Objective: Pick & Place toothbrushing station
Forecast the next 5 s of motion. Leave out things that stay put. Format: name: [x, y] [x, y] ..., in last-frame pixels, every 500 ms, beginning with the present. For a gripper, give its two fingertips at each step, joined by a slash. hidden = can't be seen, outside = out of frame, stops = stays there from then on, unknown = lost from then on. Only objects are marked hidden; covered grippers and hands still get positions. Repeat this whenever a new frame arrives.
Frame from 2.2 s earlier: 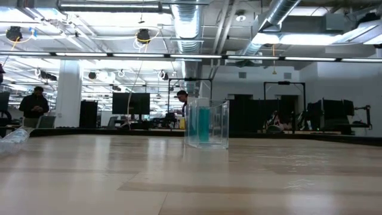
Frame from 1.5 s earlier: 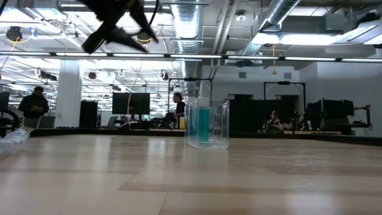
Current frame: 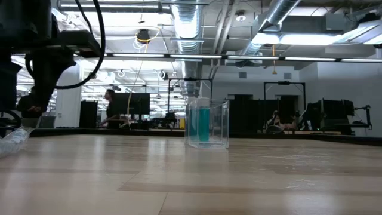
clear acrylic organizer: [207, 124] [207, 124] [207, 124] [207, 124] [207, 124] [207, 124] [207, 124] [207, 124] [207, 124] [207, 124] [196, 124]
teal mouthwash bottle: [204, 120] [204, 120] [204, 120] [204, 120] [204, 120] [204, 120] [204, 120] [204, 120] [204, 120] [204, 120] [193, 119]
teal mouthwash bottle: [193, 118] [193, 118] [193, 118] [193, 118] [193, 118] [193, 118] [193, 118] [193, 118] [193, 118] [193, 118] [181, 118]
wrapped blue toothbrush: [6, 144] [6, 144] [7, 144] [21, 142] [119, 49] [159, 32] [181, 57] [189, 75] [192, 87] [195, 99] [188, 107]
robot's left gripper: [12, 109]/[41, 107] [10, 121]/[38, 121] [9, 140]/[35, 139] [56, 136]/[57, 135] [129, 36]/[129, 36] outside [184, 25]/[185, 25] [192, 40]/[192, 40] [197, 50]/[198, 50] [202, 65]/[202, 64] [204, 78]/[205, 77]

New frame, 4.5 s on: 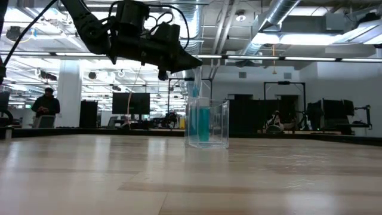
clear acrylic organizer: [207, 124] [196, 124] stops
teal mouthwash bottle: [204, 120] [193, 119] [196, 119] stops
teal mouthwash bottle: [193, 118] [181, 118] stops
wrapped blue toothbrush: [195, 99] [188, 107] [187, 105] stops
robot's left gripper: [202, 65]/[202, 64] [204, 78]/[205, 77] [202, 65]/[204, 59] [200, 42]/[202, 34] [134, 52]/[139, 44] [81, 67]/[92, 59] [4, 88]/[28, 84] [4, 91]/[26, 88] outside/[19, 89] outside outside

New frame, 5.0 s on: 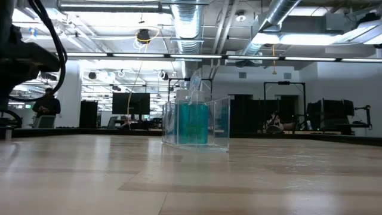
wrapped blue toothbrush: hidden hidden [38, 121] [122, 71] [170, 70] [179, 79] [181, 89] [189, 96] [195, 99] stops
robot's left gripper: outside outside [68, 117]/[69, 116] [137, 38]/[138, 38] [175, 31]/[175, 30] [183, 42]/[183, 42] [191, 54]/[192, 53] [189, 52]/[196, 42] [167, 25]/[171, 12] [87, 82]/[96, 68] [11, 92]/[28, 79]

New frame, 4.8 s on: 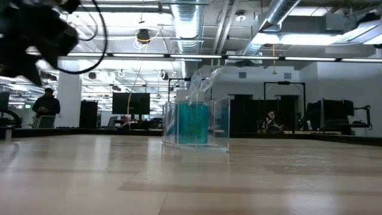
wrapped blue toothbrush: hidden hidden hidden hidden hidden hidden [25, 121] [21, 130] [31, 142] [38, 140] [71, 129]
robot's left gripper: [41, 86]/[55, 71] outside outside outside outside [4, 145]/[7, 144] [95, 86]/[95, 85] [60, 118]/[70, 109] [60, 125]/[82, 109] [64, 139]/[86, 123] [87, 141]/[89, 140]

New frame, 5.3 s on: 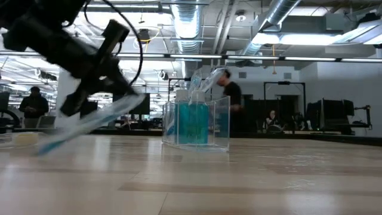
clear acrylic organizer: [196, 124] [196, 124] [196, 124] [196, 124] [191, 123] [168, 119] [166, 120] stops
teal mouthwash bottle: [198, 119] [198, 119] [198, 119] [198, 119] [192, 118] [168, 115] [165, 117] [162, 119] stops
teal mouthwash bottle: [183, 118] [183, 118] [183, 118] [183, 118] [178, 116] [157, 111] [152, 114] [147, 118] stops
wrapped blue toothbrush: [186, 104] [186, 104] [186, 104] [186, 104] [180, 104] [155, 103] [151, 102] [148, 101] stops
wrapped blue toothbrush: [195, 99] [195, 99] [195, 99] [195, 99] [188, 100] [163, 101] [161, 101] stops
wrapped blue toothbrush: [91, 123] [124, 96] [158, 69] [174, 71] [175, 90] [162, 98] [160, 91] [159, 84] [157, 78] [155, 73] [158, 90]
robot's left gripper: [138, 98]/[138, 98] [151, 23]/[151, 23] [159, 22]/[159, 22] [181, 35]/[181, 35] [189, 58]/[189, 58] [191, 72]/[191, 72] [191, 64]/[192, 61] [187, 41]/[187, 36] [181, 49]/[182, 42] [175, 37]/[176, 18] [160, 41]/[161, 22]

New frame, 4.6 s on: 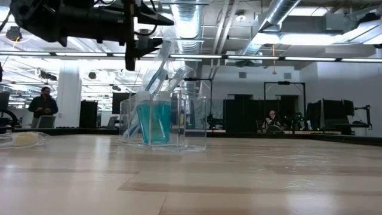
wrapped blue toothbrush: [155, 75] [158, 90] stops
wrapped orange and white toothbrush: [10, 142] [10, 142] [10, 142] [10, 142] [10, 142] [10, 142] [10, 142] [10, 142] [8, 142] [14, 137] [35, 112]
robot's left gripper: [172, 42]/[174, 23] [157, 45]/[158, 26] [149, 55]/[149, 32] [125, 91]/[130, 68] [112, 77]/[116, 55] [46, 111]/[53, 96] outside/[2, 100] outside/[1, 119] outside outside [24, 110]/[24, 110]

